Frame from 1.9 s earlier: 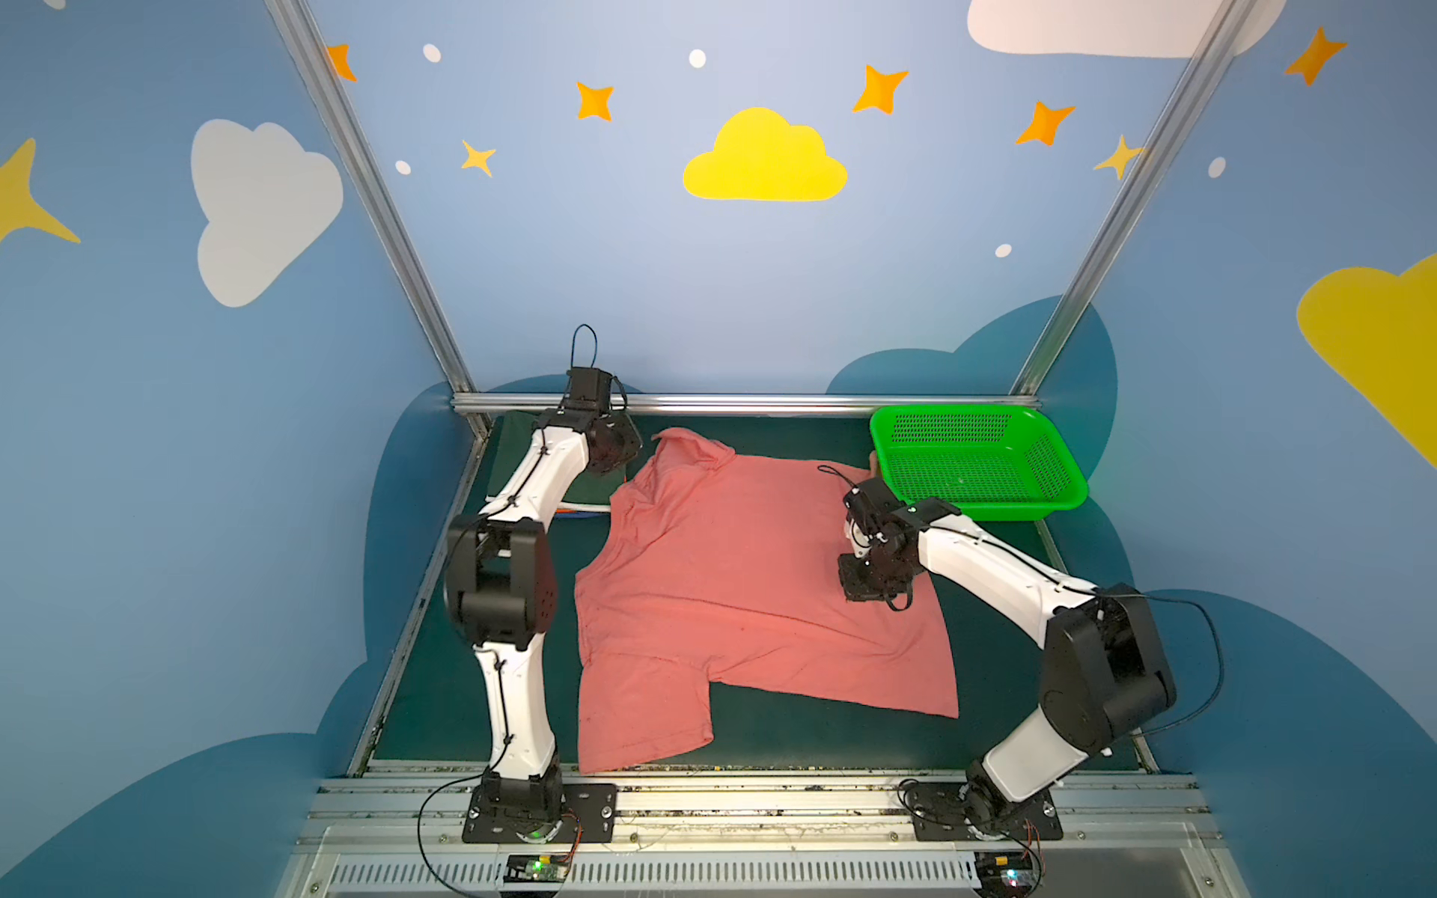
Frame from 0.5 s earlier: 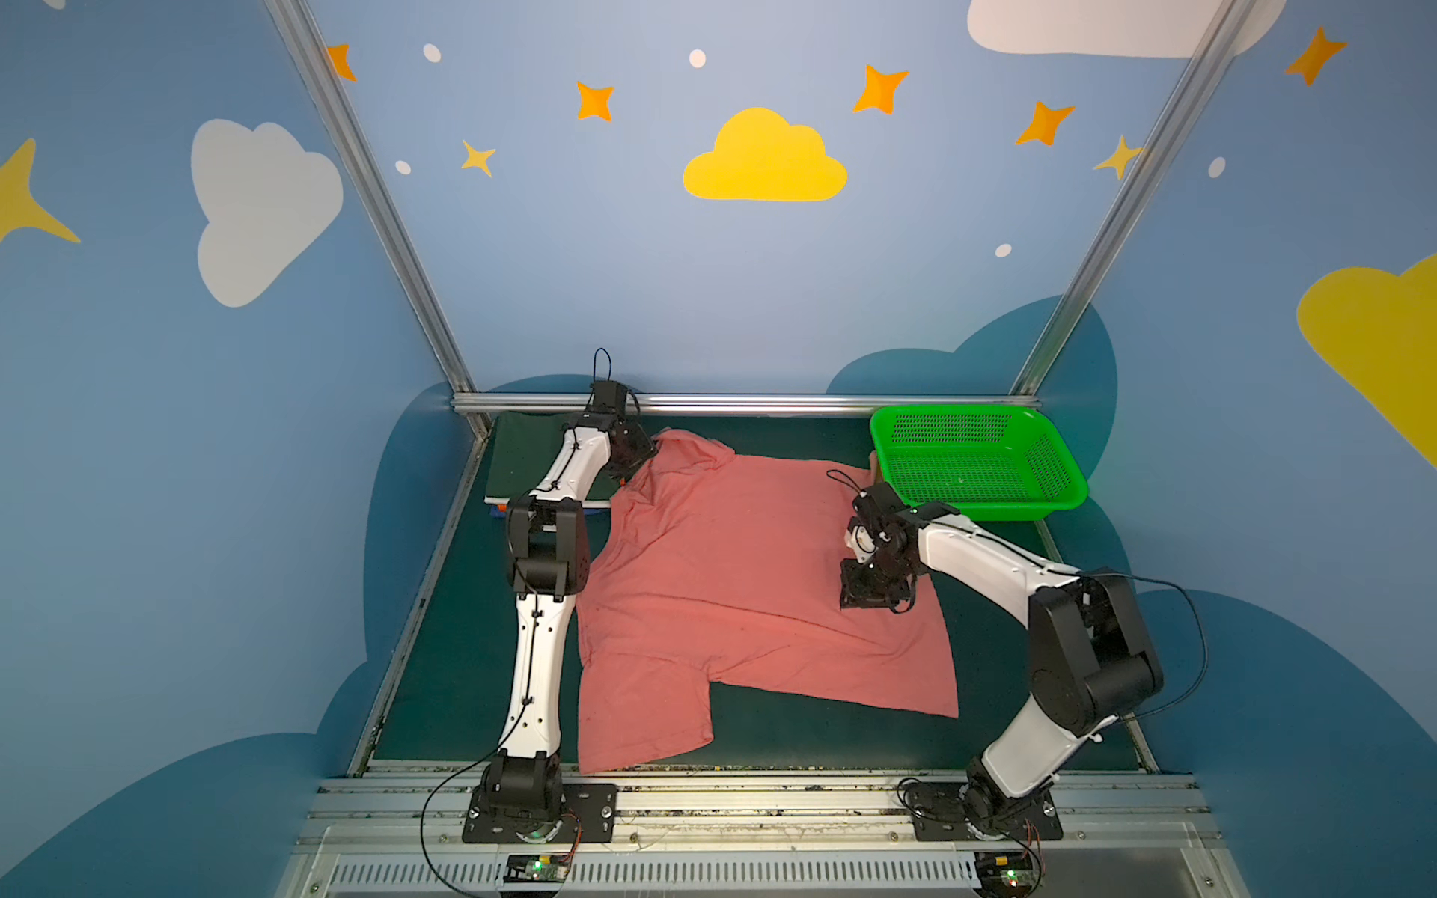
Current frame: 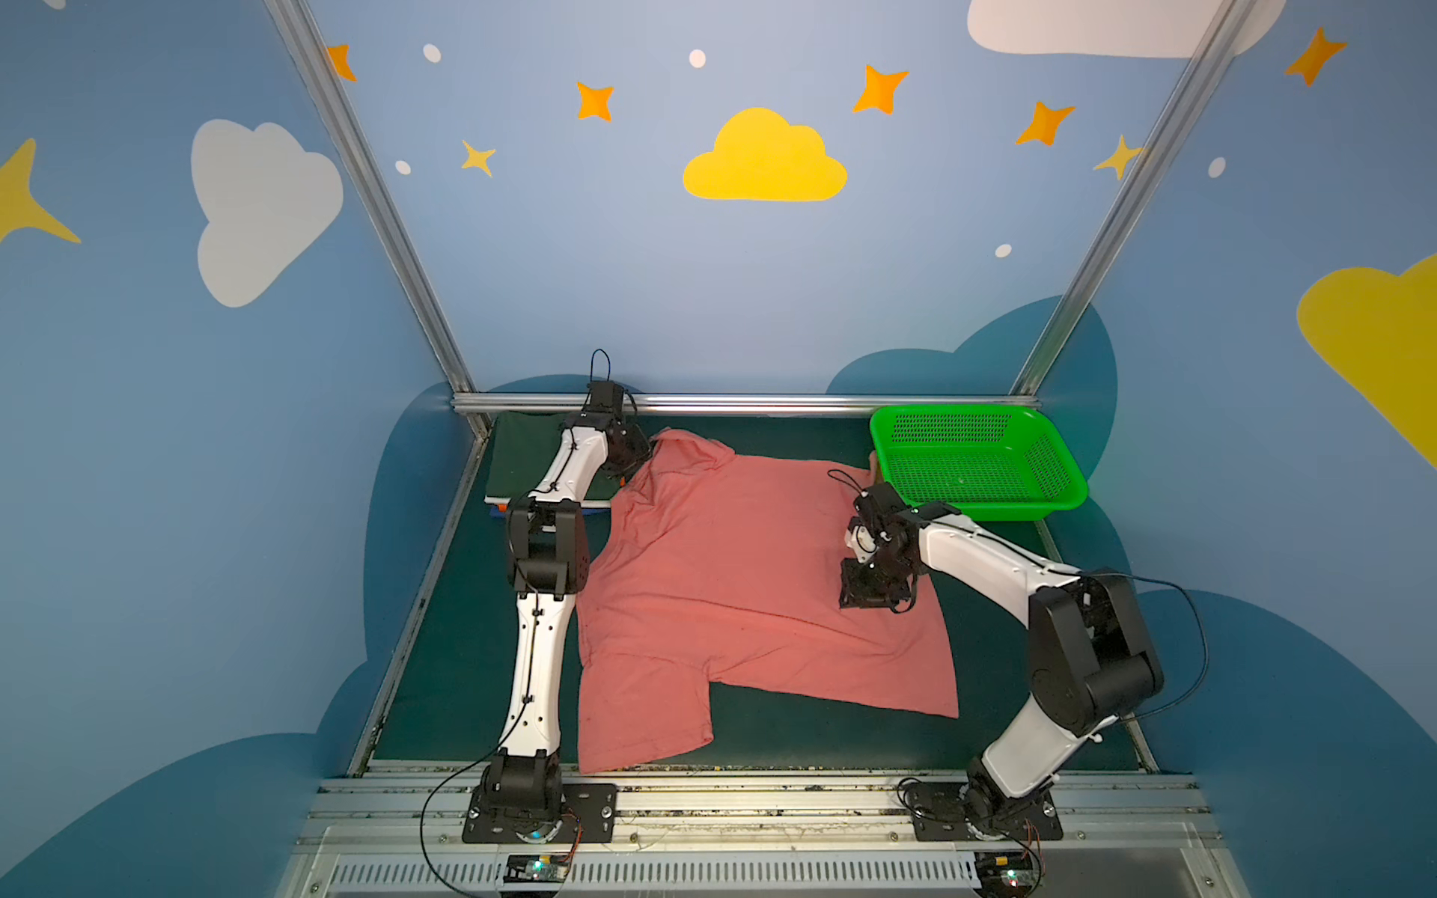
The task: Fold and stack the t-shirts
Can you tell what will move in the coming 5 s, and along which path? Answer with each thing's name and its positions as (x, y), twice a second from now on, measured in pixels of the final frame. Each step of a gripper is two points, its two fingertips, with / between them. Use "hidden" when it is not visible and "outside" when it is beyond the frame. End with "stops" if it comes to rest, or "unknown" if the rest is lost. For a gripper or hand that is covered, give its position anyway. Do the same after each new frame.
left gripper: (640, 469)/(653, 451) (642, 471)/(656, 453) (624, 480)/(638, 462) (629, 478)/(642, 460) (642, 469)/(651, 458) (637, 462)/(641, 458) (623, 457)/(627, 452) (614, 447)/(619, 442) (611, 453)/(616, 449) stops
right gripper: (844, 606)/(842, 593) (842, 606)/(842, 593) (842, 606)/(842, 593) (842, 606)/(842, 593) (842, 606)/(842, 593) (840, 606)/(840, 592) (834, 606)/(834, 591) (840, 506)/(838, 492) (837, 479)/(833, 465) stops

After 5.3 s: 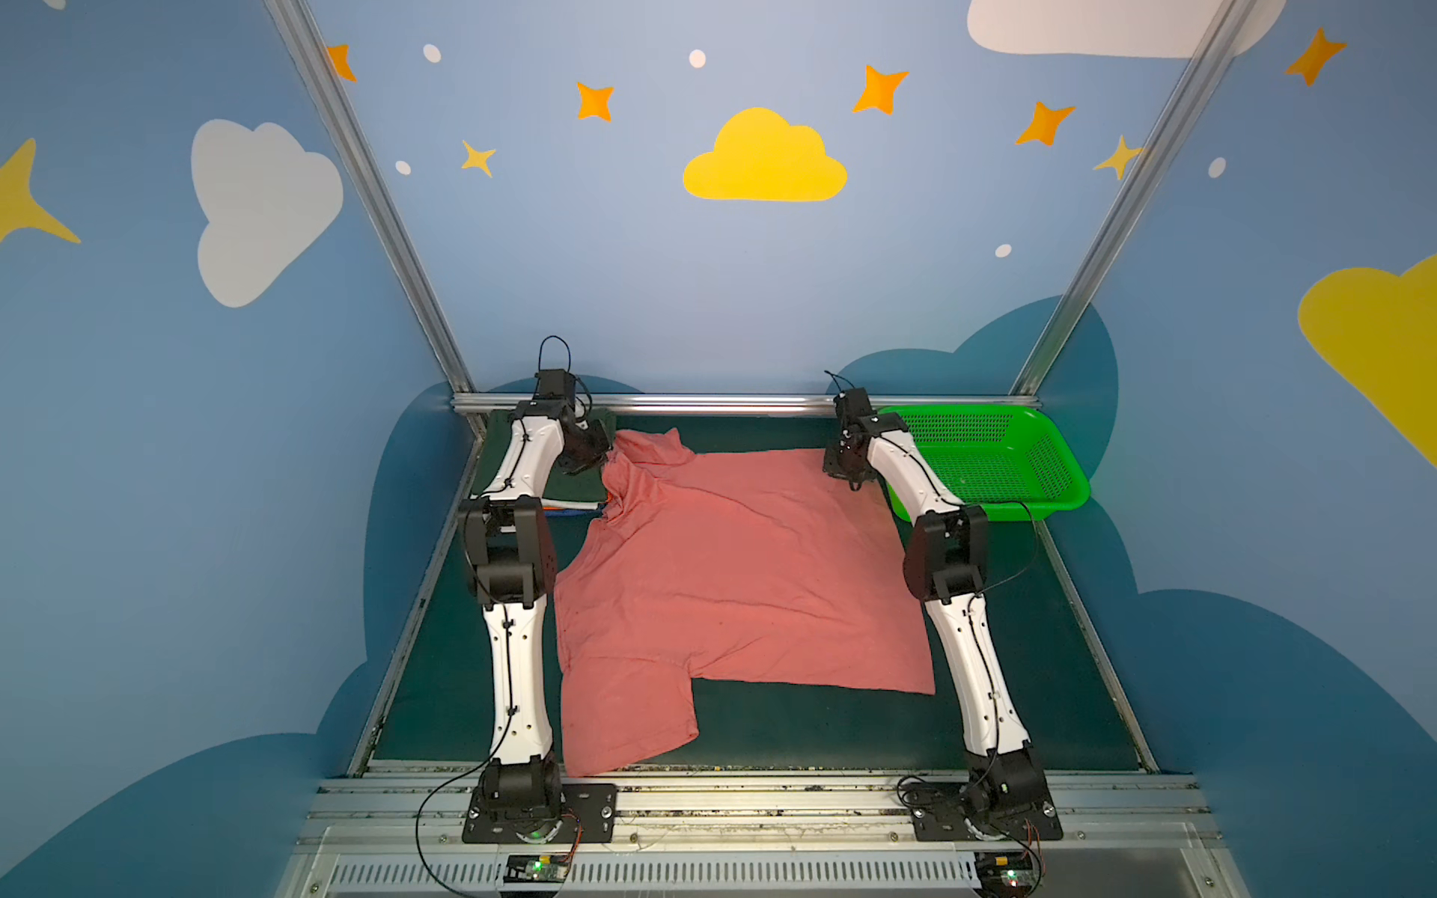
salmon pink t-shirt: (727, 584) (726, 586) (725, 590) (724, 602) (723, 607) (723, 608) (723, 608) (723, 608) (723, 607) (725, 611) (727, 617)
left gripper: (606, 456)/(611, 451) (605, 452)/(609, 448) (603, 453)/(608, 448) (602, 480)/(606, 476) (603, 497)/(610, 485) (619, 473)/(632, 460) (639, 468)/(656, 458) (642, 470)/(651, 464) (640, 457)/(647, 452) (641, 506)/(649, 502) (642, 572)/(651, 568)
right gripper: (831, 474)/(826, 467) (837, 475)/(832, 469) (842, 483)/(837, 479) (841, 523)/(836, 518) (842, 543)/(838, 533) (847, 541)/(842, 527) (852, 547)/(849, 531) (855, 555)/(853, 540) (857, 559)/(853, 543) (860, 566)/(855, 550) (862, 575)/(858, 559)

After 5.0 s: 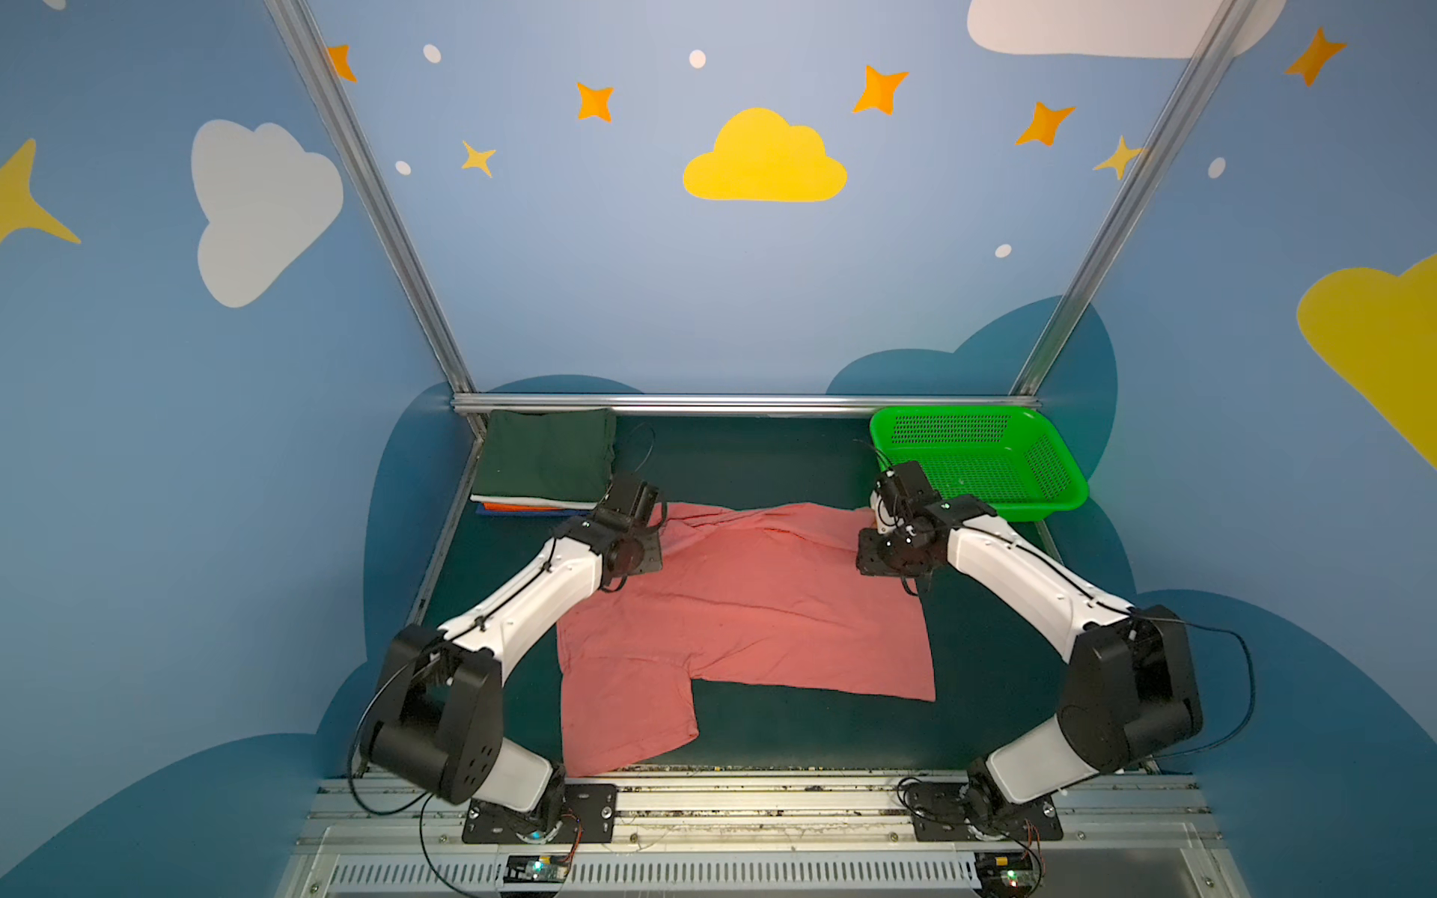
left gripper: (642, 572)/(651, 568) (624, 566)/(634, 557) (607, 559)/(617, 546) (604, 537)/(614, 523) (611, 505)/(620, 494) (614, 504)/(620, 497) (615, 493)/(620, 489) (614, 480)/(618, 476) (614, 476)/(621, 467) (611, 487)/(622, 471) (615, 498)/(622, 492)
right gripper: (862, 575)/(858, 559) (801, 564)/(795, 550) (741, 554)/(732, 540) (699, 553)/(690, 541) (669, 557)/(662, 548) (679, 570)/(674, 564) (688, 575)/(683, 570) (702, 595)/(698, 589) (746, 604)/(740, 595) (815, 604)/(808, 595) (820, 617)/(815, 606)

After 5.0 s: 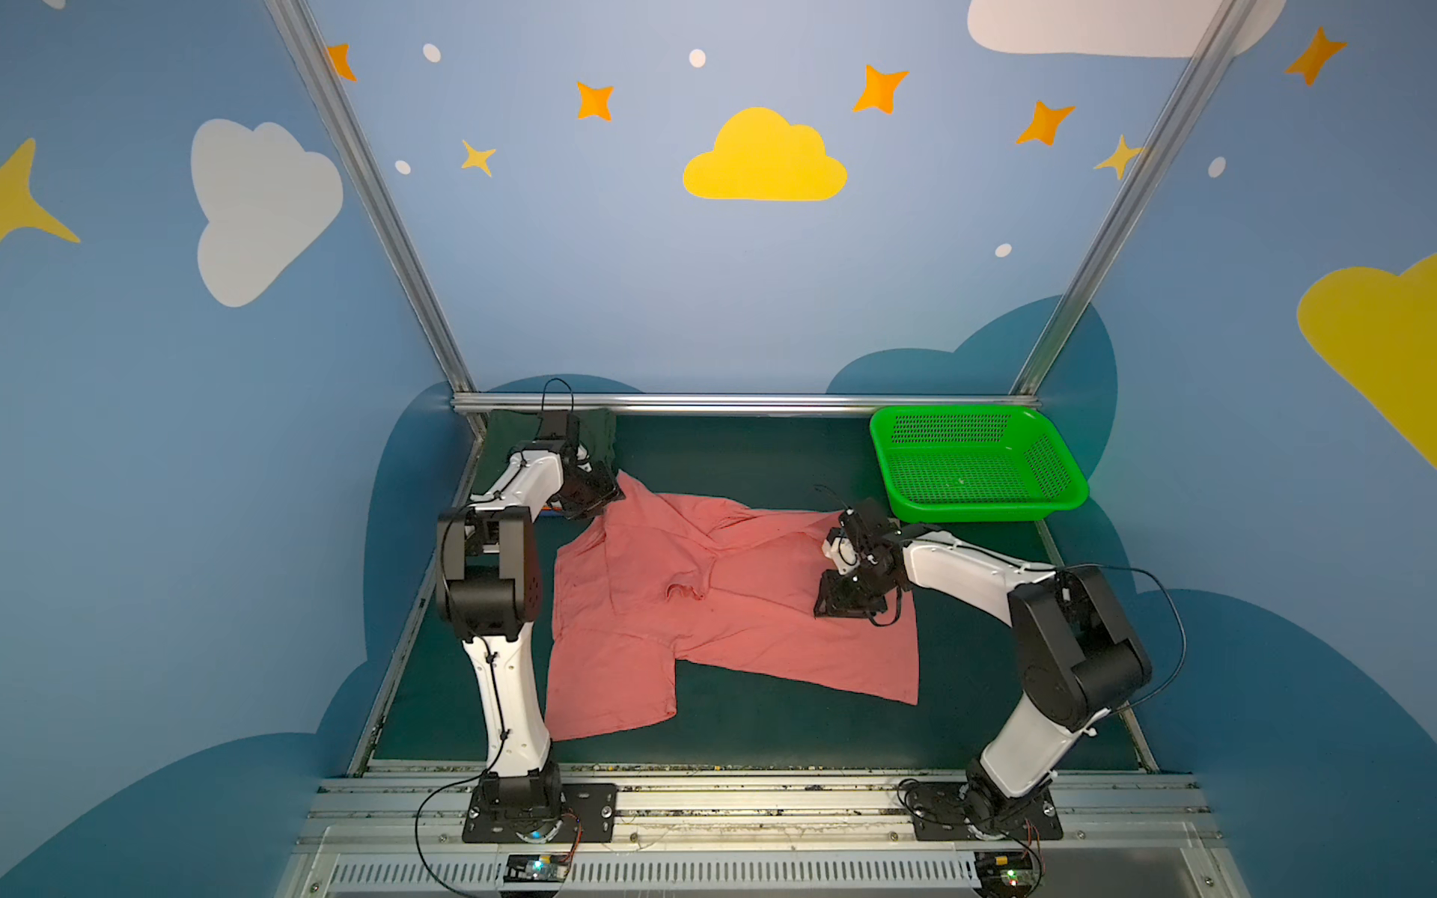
left gripper: (615, 498)/(622, 492) (610, 477)/(615, 471) (606, 466)/(610, 462) (603, 475)/(608, 471) stops
right gripper: (820, 617)/(815, 606) (830, 619)/(826, 607) (843, 606)/(839, 595) (860, 557)/(853, 546) (867, 510)/(854, 501) (862, 506)/(846, 497) (861, 512)/(845, 505) stops

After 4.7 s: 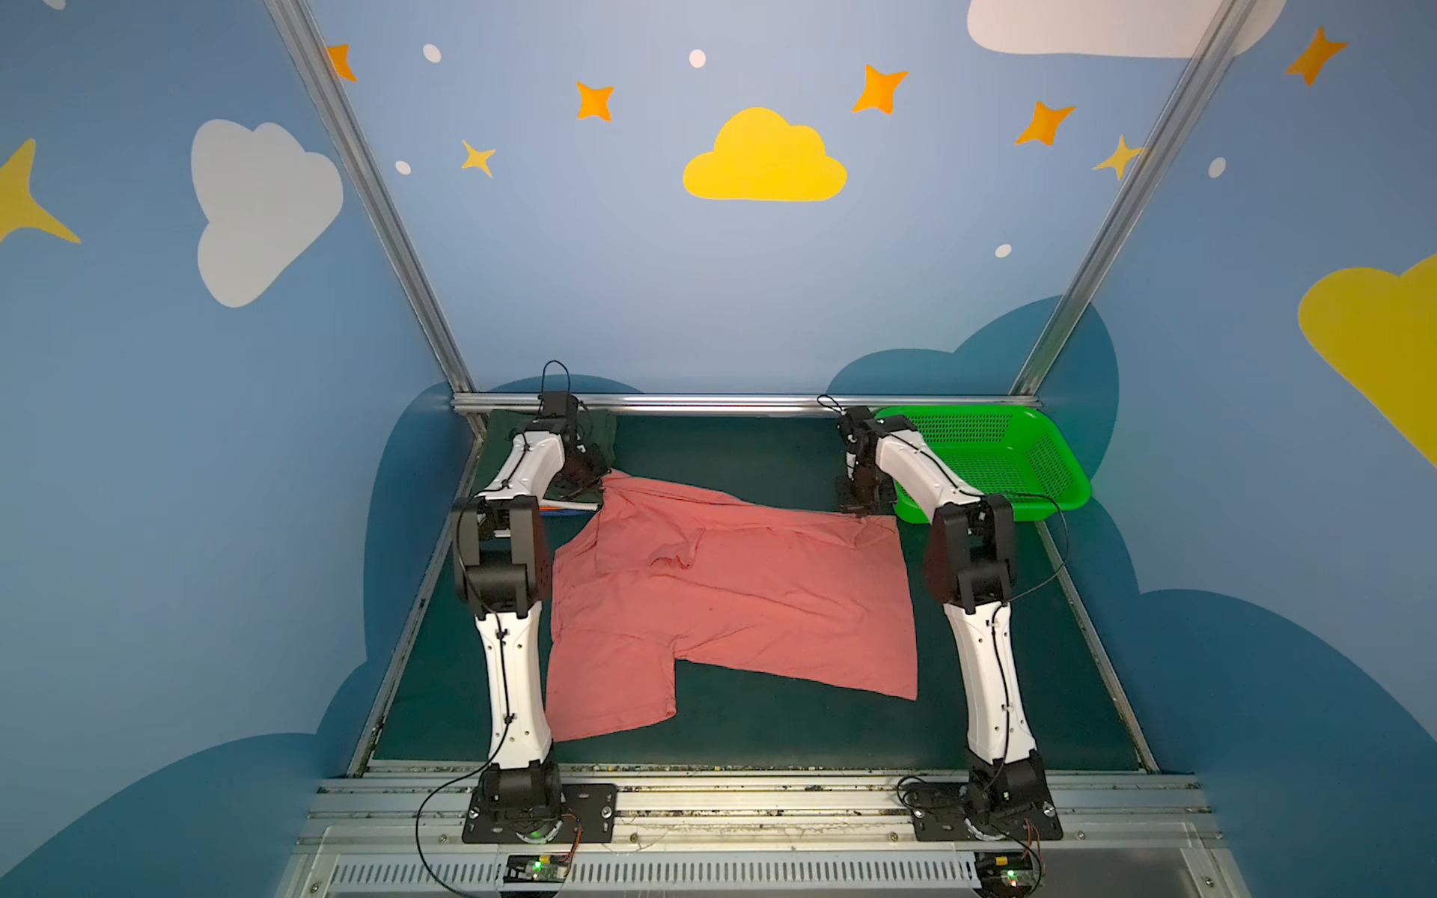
right gripper: (860, 516)/(851, 512) (864, 512)/(855, 507) (863, 587)/(854, 583) (877, 573)/(864, 564) (894, 556)/(882, 545) (894, 556)/(883, 542) (895, 563)/(885, 548) (896, 569)/(887, 554) (894, 578)/(885, 564) stops

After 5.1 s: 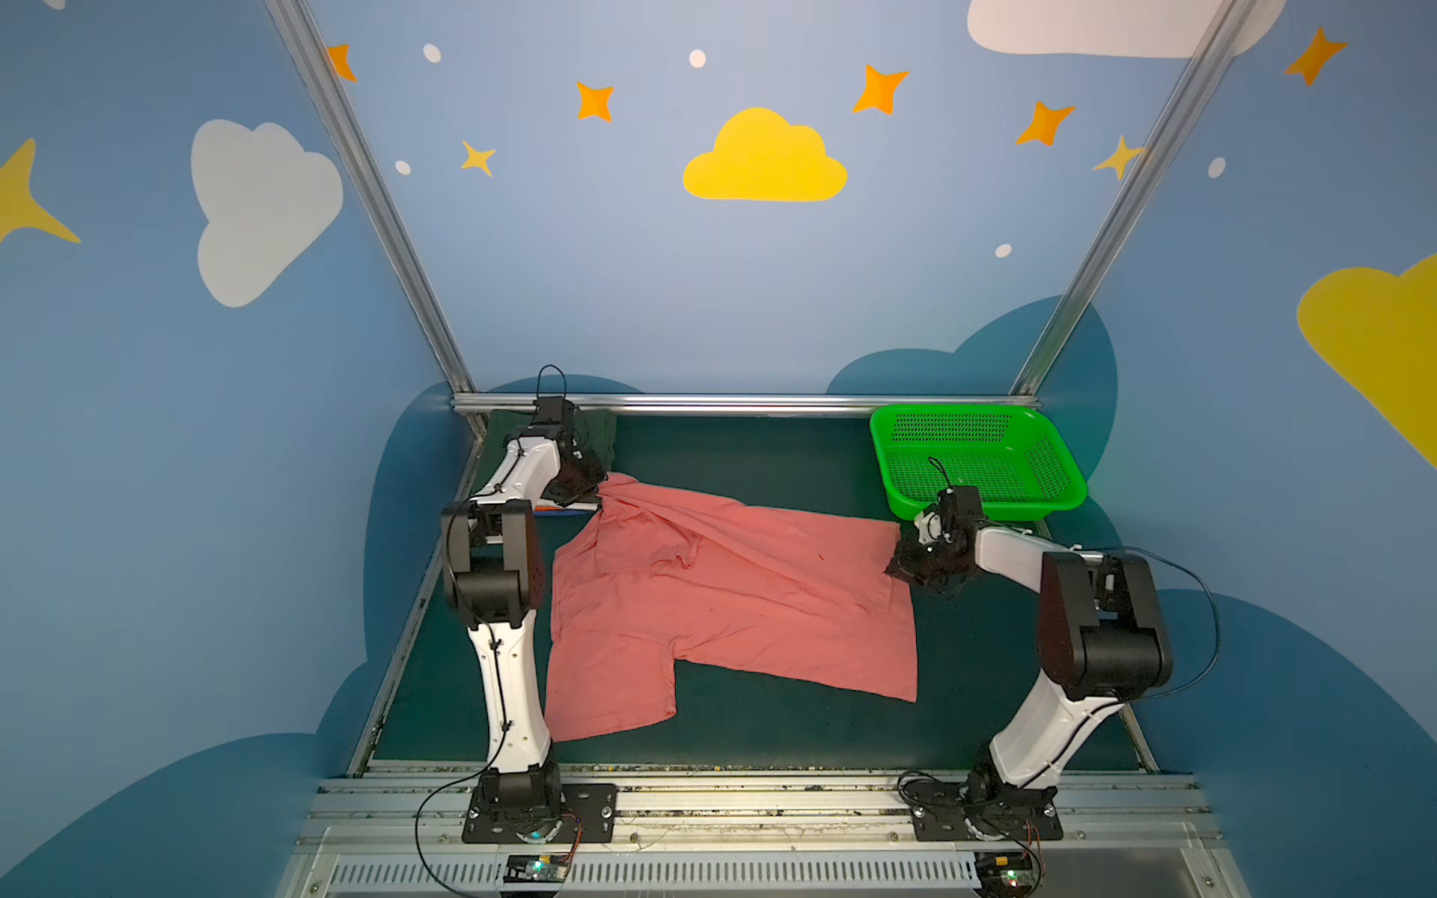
left gripper: (600, 485)/(604, 480) (599, 484)/(603, 480) (596, 482)/(601, 477) (594, 478)/(599, 474) (593, 473)/(598, 468) (589, 471)/(599, 458) (607, 489)/(622, 472) (620, 514)/(635, 495) (602, 508)/(617, 490) (589, 519)/(605, 504) (575, 608)/(593, 590)
right gripper: (891, 575)/(887, 568) (893, 572)/(890, 568) (898, 556)/(895, 551) (899, 534)/(896, 528) (895, 523)/(892, 516) (894, 515)/(888, 502) (868, 519)/(858, 504) (837, 522)/(826, 511) (832, 508)/(821, 498) (839, 515)/(828, 503) (855, 537)/(842, 521)

